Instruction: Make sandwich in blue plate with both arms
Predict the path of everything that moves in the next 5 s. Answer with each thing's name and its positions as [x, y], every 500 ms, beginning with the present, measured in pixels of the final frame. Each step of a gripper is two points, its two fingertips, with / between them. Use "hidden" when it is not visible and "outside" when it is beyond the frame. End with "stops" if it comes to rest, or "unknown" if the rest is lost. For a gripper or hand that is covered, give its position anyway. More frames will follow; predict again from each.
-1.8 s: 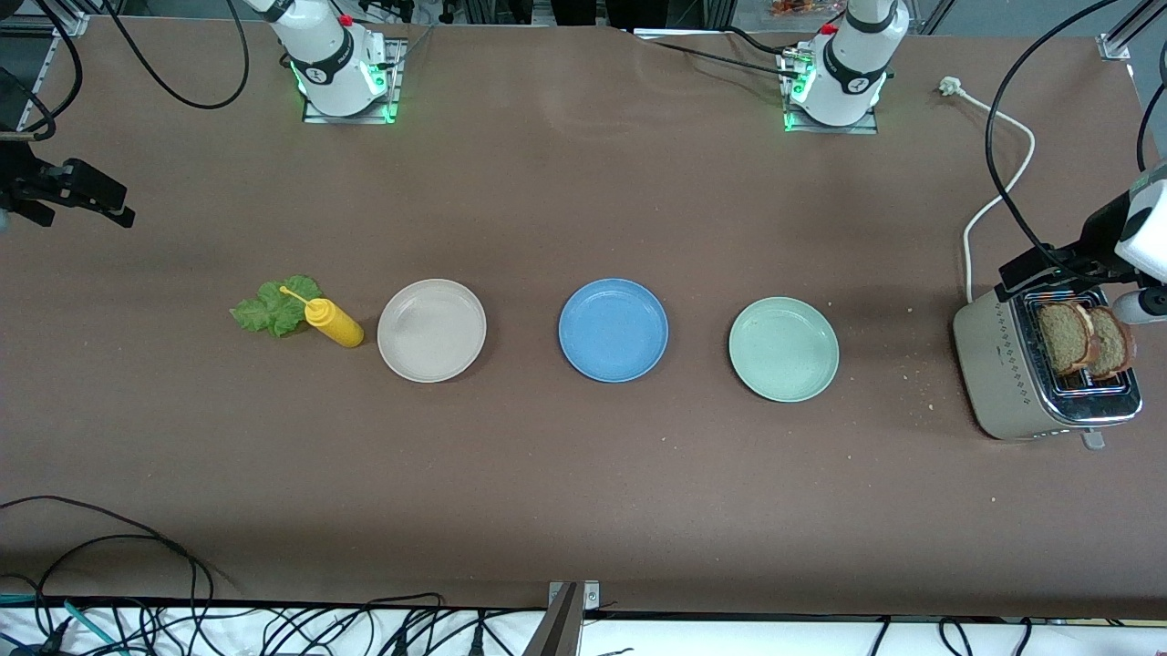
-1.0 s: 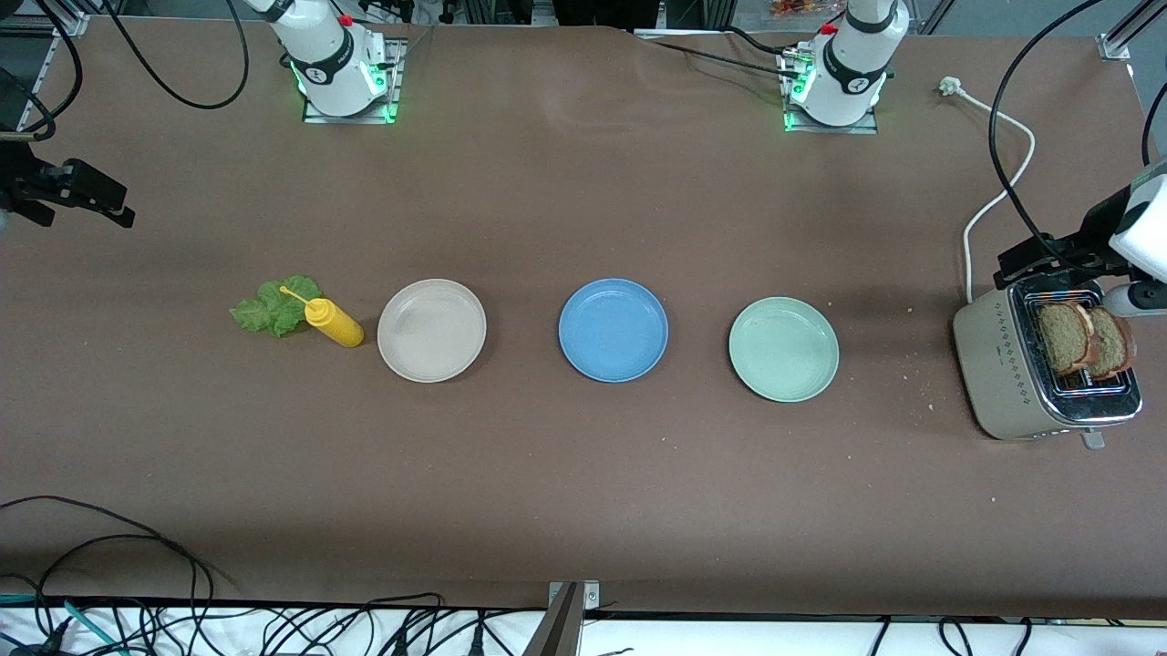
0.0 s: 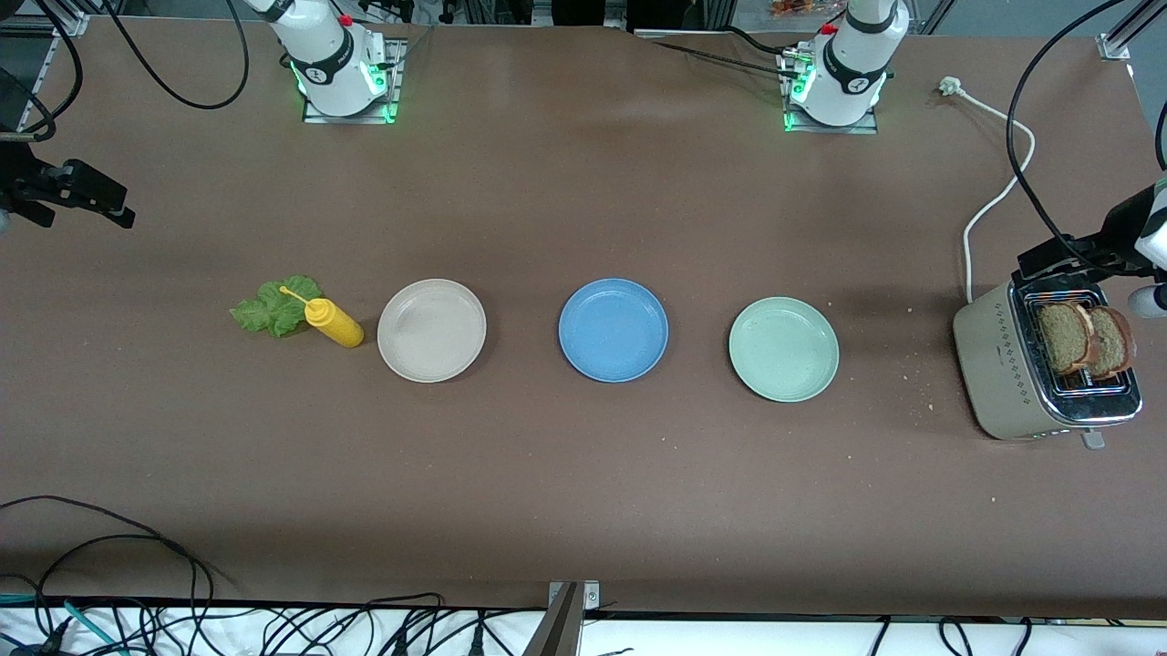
robot's left gripper: [1017, 281]/[1085, 276] [1041, 280]/[1109, 272] [1031, 280]/[1100, 273] [1026, 279]/[1095, 273] [1024, 279]/[1093, 273] [1024, 279]/[1092, 273] [1025, 279]/[1093, 273] [1033, 282]/[1101, 274] [1086, 325]/[1149, 311] [1075, 342]/[1136, 331] [1054, 343]/[1109, 332]

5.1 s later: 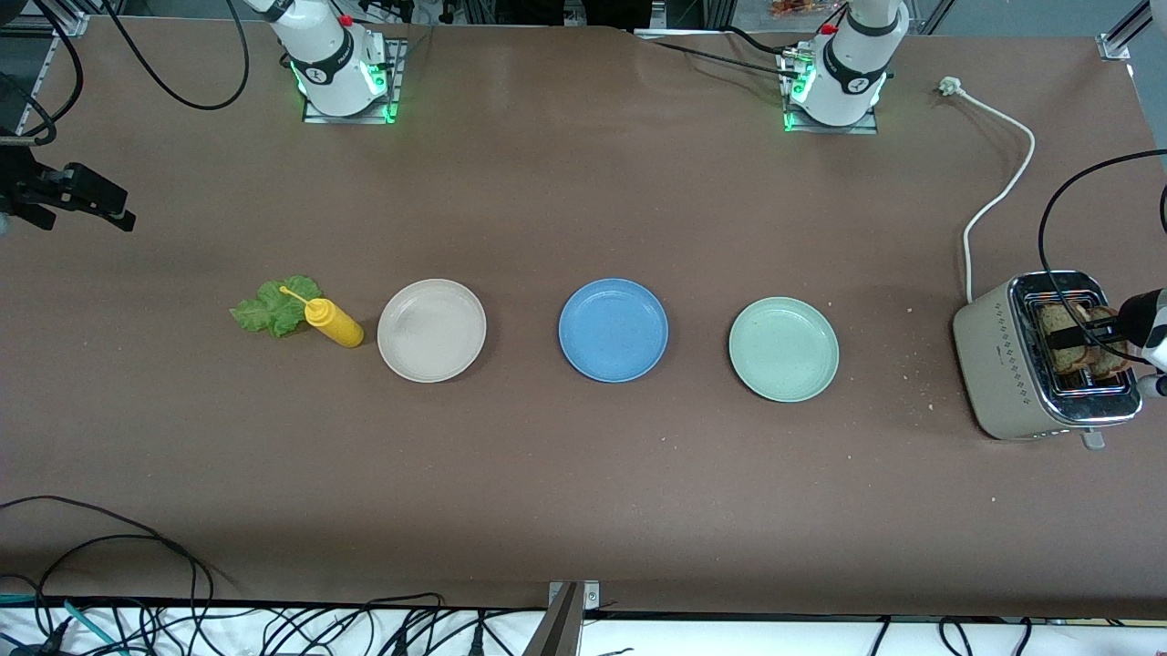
bread slice: [1059, 339] [1060, 339] [1064, 341] [1077, 314] [994, 307] [838, 314] [705, 328] [633, 320] [611, 319] [597, 321] [594, 324]
robot's left gripper: [1050, 342]/[1101, 333] [1058, 336]/[1073, 334] [1072, 341]/[1081, 339] [1129, 290]/[1136, 289] [1004, 292]/[1010, 291] [855, 299]/[859, 297] [718, 316]/[722, 314] [642, 305]/[646, 304] [610, 303]/[614, 301] [604, 308]/[608, 307] [602, 311]/[606, 310]

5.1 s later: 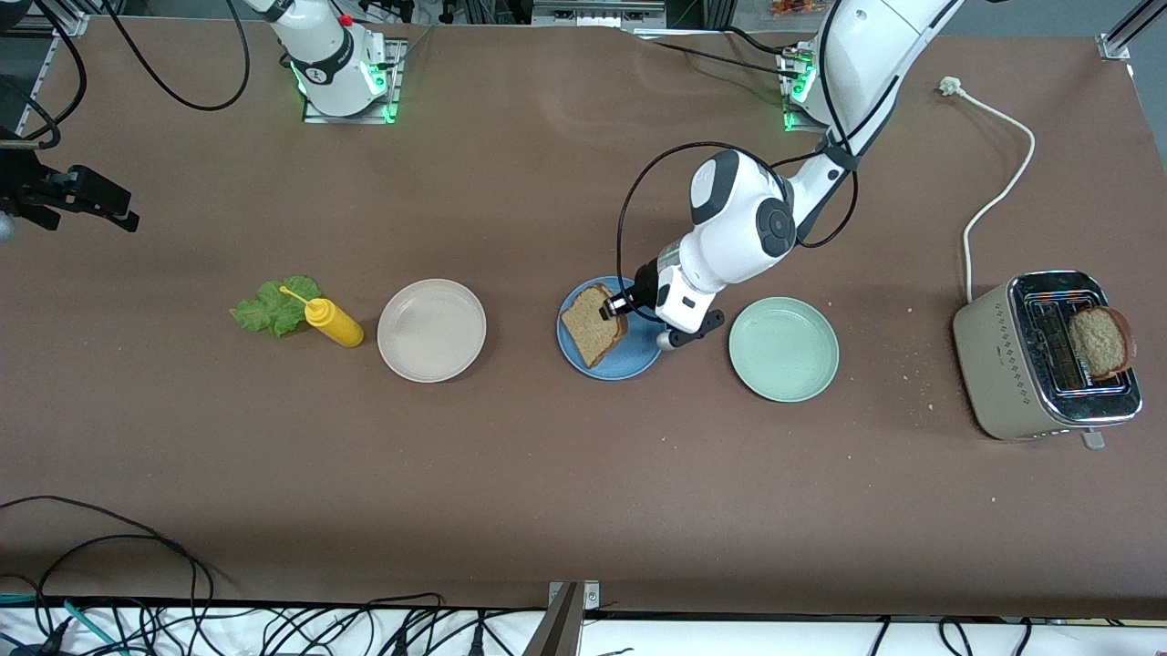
green lettuce leaf: [277, 306] [277, 306] [277, 306] [277, 306] [277, 306] [277, 306] [277, 306] [277, 306] [273, 304] [258, 304] [224, 307]
robot's left gripper: [601, 314]/[607, 311] [598, 324]/[622, 314] [616, 319]/[653, 307] [657, 314]/[702, 301] [841, 321]/[895, 299] [1040, 318]/[1106, 299] [1111, 327]/outside [1123, 336]/outside [1099, 338]/[1154, 329] [1098, 338]/[1125, 333] [1110, 333]/[1118, 332]
robot's right gripper: [59, 223]/[131, 225] [62, 222]/[134, 223] [63, 221]/[135, 223] [71, 227]/[141, 229] [81, 235]/[149, 236] [150, 299]/[208, 299] [202, 319]/[253, 320] [229, 313]/[276, 315] [244, 312]/[282, 312] [254, 314]/[263, 314] [219, 326]/[223, 325]

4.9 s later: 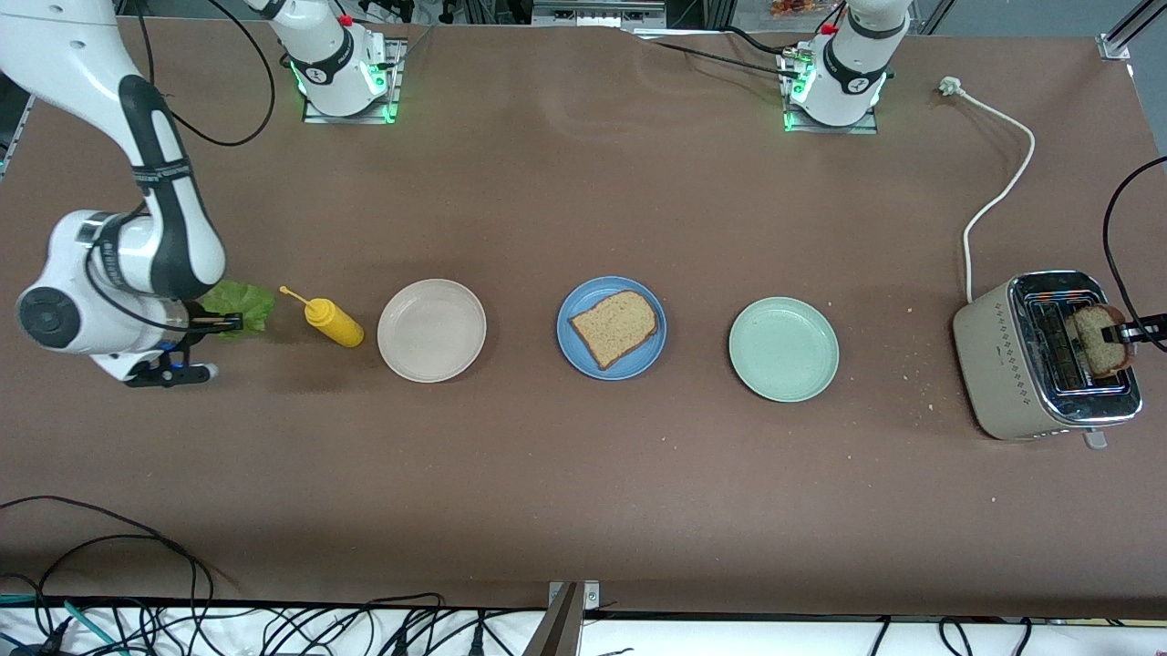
bread slice: [1096, 341] [1114, 322] [1126, 306] [1127, 302] [1128, 299] [1130, 291] [1122, 283] [1103, 281] [1098, 281] [1078, 282] [1071, 281]
green lettuce leaf: [232, 308] [195, 297] [253, 291] [389, 292] [524, 294] [604, 304] [618, 317] stops
robot's left gripper: [1108, 334]/[1115, 333] [1143, 305]/[1149, 304] [1165, 288]/outside outside [1164, 285]/outside outside [1156, 261]/[1163, 260] [1132, 259]/[1139, 259] [1128, 258]/[1134, 258] [1106, 260]/[1112, 260] [1098, 260]/[1104, 259]
robot's right gripper: [227, 325]/[230, 325] [170, 312]/[174, 311] [236, 307]/[240, 307] [401, 298]/[405, 299] [542, 312]/[545, 313] [597, 321]/[599, 322] [583, 324]/[609, 342] [505, 332]/[553, 354] [359, 336]/[420, 343] [233, 305]/[290, 294] [204, 323]/[239, 291]

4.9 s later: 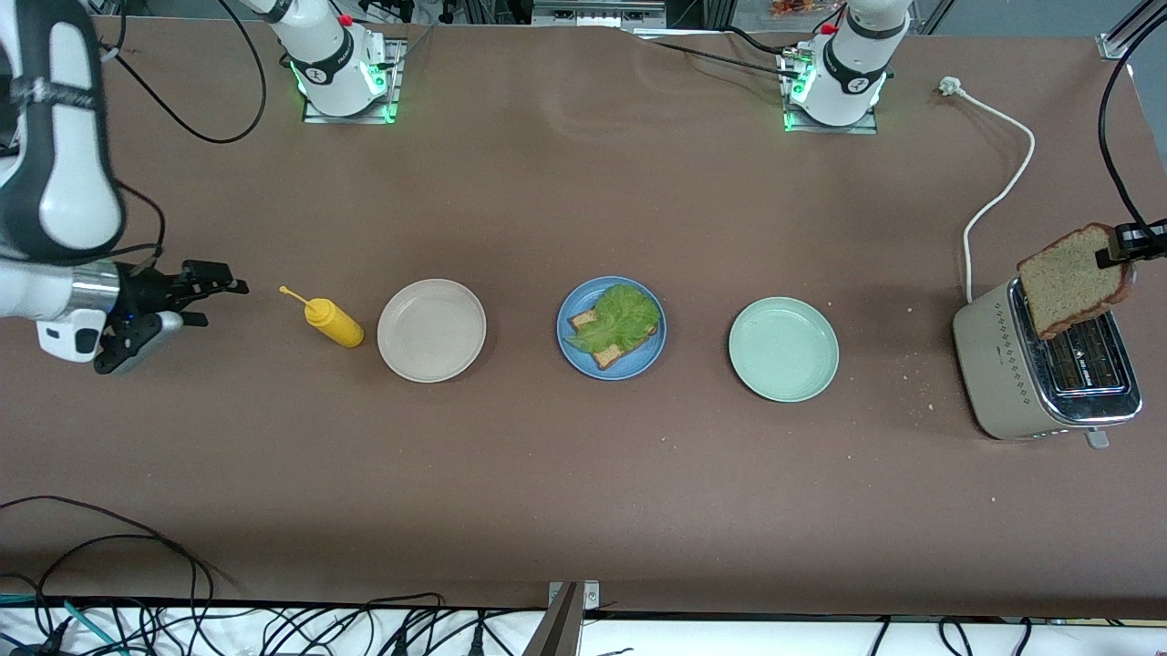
bread slice: [1072, 281] [1064, 281] [1061, 281] [1061, 281] [1061, 280] [1058, 276] [1052, 271] stops
yellow mustard bottle: [332, 321] [332, 321] [332, 321] [332, 321] [332, 321] [330, 327] [332, 342] [395, 356] [454, 357] [495, 327] [511, 310]
robot's left gripper: [1100, 260]/[1106, 259] [1090, 260]/[1096, 260] [1086, 259]/[1093, 259] [1087, 259]/[1093, 259] [1088, 259]/[1095, 259] [1080, 254]/[1087, 254] [1077, 252]/[1083, 251] stops
robot's right gripper: [205, 318]/[244, 289] [230, 352]/[248, 311] [295, 359]/[299, 311] [326, 347]/[323, 299] [339, 348]/[336, 301] [350, 336]/[350, 318] [334, 349]/[333, 343] [368, 364]/[368, 362] [438, 357]/[439, 355] [479, 333]/[479, 330] [510, 314]/[510, 311]

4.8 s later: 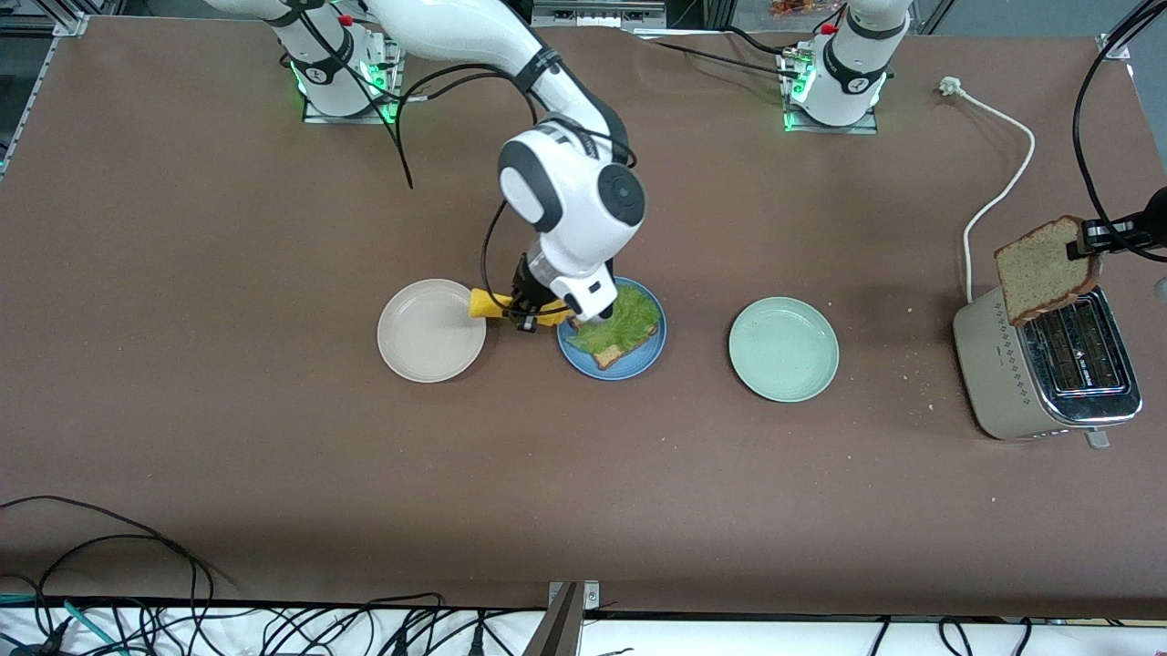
bread slice: [1047, 270] [1047, 270] [1030, 269] [952, 264] [850, 261] [751, 289] [673, 320] [614, 330] [597, 320] [593, 313] [594, 310]
yellow mustard bottle: [514, 308] [504, 313] [464, 330] [417, 352] [345, 342] [311, 323] [324, 318] [337, 317] stops
robot's left gripper: [1070, 251]/[1076, 251] [1070, 251]/[1076, 251] [1058, 251]/[1064, 251] [980, 248]/[986, 248] [876, 245]/[881, 245] [773, 273]/[777, 272] [679, 301]/[683, 300] [617, 320]/[621, 318] [607, 305]/[611, 303] stops
robot's right gripper: [507, 315]/[508, 313] [497, 321]/[497, 318] [445, 336]/[445, 333] [407, 352]/[407, 349] [348, 343]/[348, 340] [321, 326]/[321, 324] [340, 318]/[340, 316] [356, 320]/[355, 318] [352, 336]/[347, 306] [291, 353]/[289, 306] [211, 358]/[212, 305]

